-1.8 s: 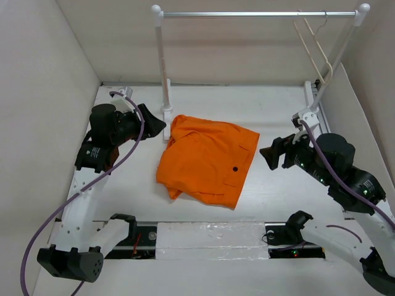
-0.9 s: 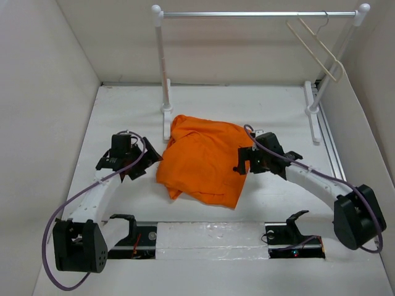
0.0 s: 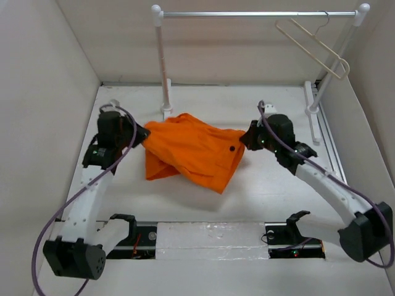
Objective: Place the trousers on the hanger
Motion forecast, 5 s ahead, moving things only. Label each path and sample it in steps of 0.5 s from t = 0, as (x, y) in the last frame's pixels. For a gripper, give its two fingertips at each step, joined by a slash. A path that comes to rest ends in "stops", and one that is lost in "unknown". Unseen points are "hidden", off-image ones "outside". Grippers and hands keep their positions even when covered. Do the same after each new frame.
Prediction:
orange trousers: (193, 150) (235, 169) (243, 175) (245, 175) (245, 175) (223, 172) (219, 172) (219, 172) (223, 173) (230, 173) (233, 173)
robot's left gripper: (148, 132)/(149, 131) (152, 122)/(170, 116) (144, 155)/(163, 146) (140, 177)/(152, 159) (146, 157)/(147, 156) (141, 117)/(142, 116) (130, 151)/(143, 143) (117, 146)/(132, 134) (120, 145)/(133, 131) (118, 147)/(133, 133) (116, 150)/(130, 136)
robot's right gripper: (242, 138)/(242, 138) (307, 138)/(307, 138) (255, 144)/(255, 144) (220, 174)/(229, 168) (220, 175)/(230, 169) (228, 180)/(238, 175) (252, 159)/(252, 159) (287, 151)/(304, 157) (295, 158)/(295, 158) (321, 146)/(333, 155) (266, 156)/(275, 157)

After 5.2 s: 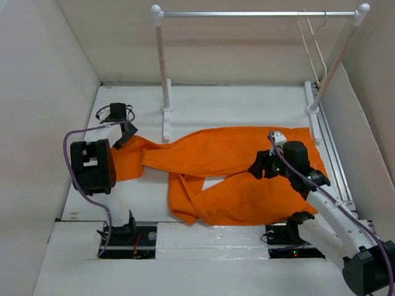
orange trousers: (233, 173) (227, 170) (225, 168) (225, 168) (223, 169) (222, 170) (224, 168) (224, 168) (222, 167) (222, 164) (217, 167)
robot's left gripper: (121, 145)/(131, 136) (118, 121)/(120, 120) (120, 128)/(131, 121) (125, 144)/(136, 136) (123, 143)/(136, 135) (125, 143)/(139, 135) (121, 125)/(135, 117) (113, 98)/(128, 89) (115, 103)/(129, 94) (88, 92)/(104, 80) (112, 132)/(125, 125)
robot's right gripper: (249, 169)/(259, 166) (241, 168)/(253, 165) (214, 167)/(214, 167) (181, 188)/(187, 182) (166, 210)/(166, 210) (228, 164)/(234, 160) (198, 177)/(202, 167) (182, 214)/(184, 201) (169, 178)/(169, 178) (142, 163)/(143, 161) (169, 181)/(170, 180)

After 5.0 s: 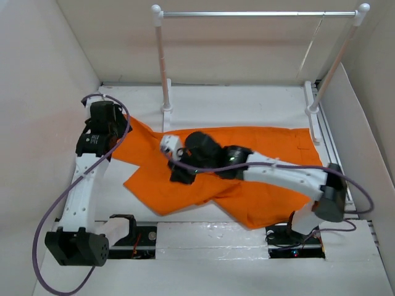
orange trousers: (217, 167) (217, 167) (217, 167) (217, 167) (216, 167) (220, 163) (214, 169) (212, 175) (212, 175) (214, 173) (218, 168)
robot's left gripper: (112, 133)/(126, 125) (150, 150)/(161, 147) (153, 150)/(163, 147) (158, 149)/(160, 148) (140, 140)/(141, 139) (90, 106)/(92, 104) (66, 162)/(67, 159) (32, 173)/(37, 158) (61, 132)/(72, 120) (81, 124)/(93, 114) (104, 143)/(117, 133)
robot's right gripper: (170, 181)/(170, 180) (218, 176)/(219, 175) (221, 175)/(223, 173) (221, 177)/(222, 175) (227, 174)/(233, 168) (239, 172)/(248, 166) (239, 175)/(246, 170) (187, 178)/(189, 174) (143, 199)/(145, 191) (144, 177)/(144, 177) (169, 177)/(174, 168)

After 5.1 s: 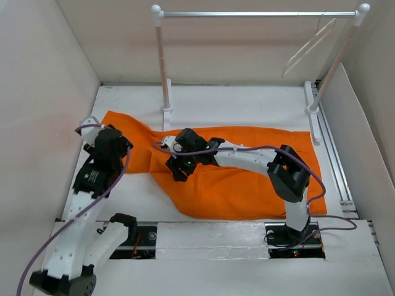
orange trousers: (219, 166) (219, 166) (219, 166) (217, 165) (207, 160) (209, 165) (209, 166) (209, 166) (211, 165) (219, 160) (220, 161)
robot's left gripper: (111, 148)/(123, 139) (111, 176)/(118, 164) (114, 175)/(119, 163) (115, 170)/(115, 168) (67, 107)/(68, 104) (77, 129)/(78, 127) (104, 145)/(106, 143) (115, 142)/(117, 141) (105, 138)/(107, 137) (107, 139)/(109, 138) (117, 141)/(120, 140)
robot's right gripper: (175, 179)/(180, 170) (193, 167)/(195, 163) (204, 184)/(207, 178) (208, 181)/(211, 175) (219, 166)/(224, 157) (233, 170)/(241, 160) (277, 155)/(289, 159) (305, 147)/(318, 154) (303, 151)/(303, 151) (316, 119)/(327, 124) (334, 166)/(344, 174)

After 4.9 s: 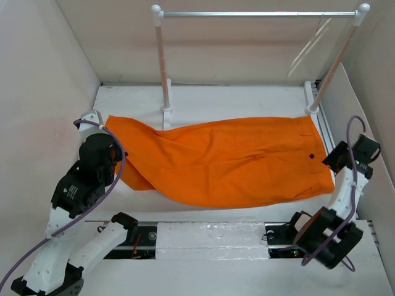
orange trousers: (220, 161) (220, 161) (218, 161) (217, 159) (216, 153) (213, 148) (212, 145) stops
robot's left gripper: (117, 141)/(119, 140) (118, 142)/(120, 141) (109, 141)/(111, 140) (100, 143)/(102, 142) (103, 137)/(105, 136) (96, 125)/(98, 124) (92, 115)/(105, 107) (91, 136)/(106, 123) (98, 128)/(104, 123) (105, 125)/(109, 122) (104, 126)/(107, 123)
robot's right gripper: (327, 162)/(337, 169) (328, 185)/(335, 195) (326, 189)/(330, 196) (342, 177)/(342, 177) (335, 138)/(335, 138) (325, 124)/(325, 124) (312, 105)/(322, 112) (309, 121)/(309, 121) (245, 140)/(247, 140) (227, 156)/(229, 155) (228, 154)/(230, 153)

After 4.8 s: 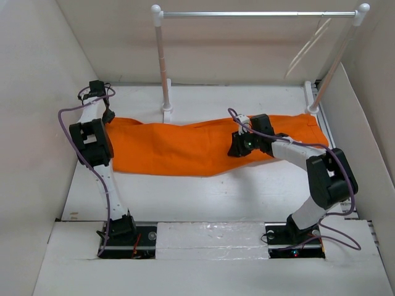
robot's left gripper: (104, 127)/(109, 123) (103, 128)/(106, 125) (103, 129)/(105, 128) (99, 124)/(100, 123) (95, 108)/(96, 107) (85, 127)/(100, 115) (101, 159)/(111, 146) (109, 155)/(112, 151) (99, 143)/(112, 132) (94, 155)/(105, 147) (104, 149)/(110, 145)

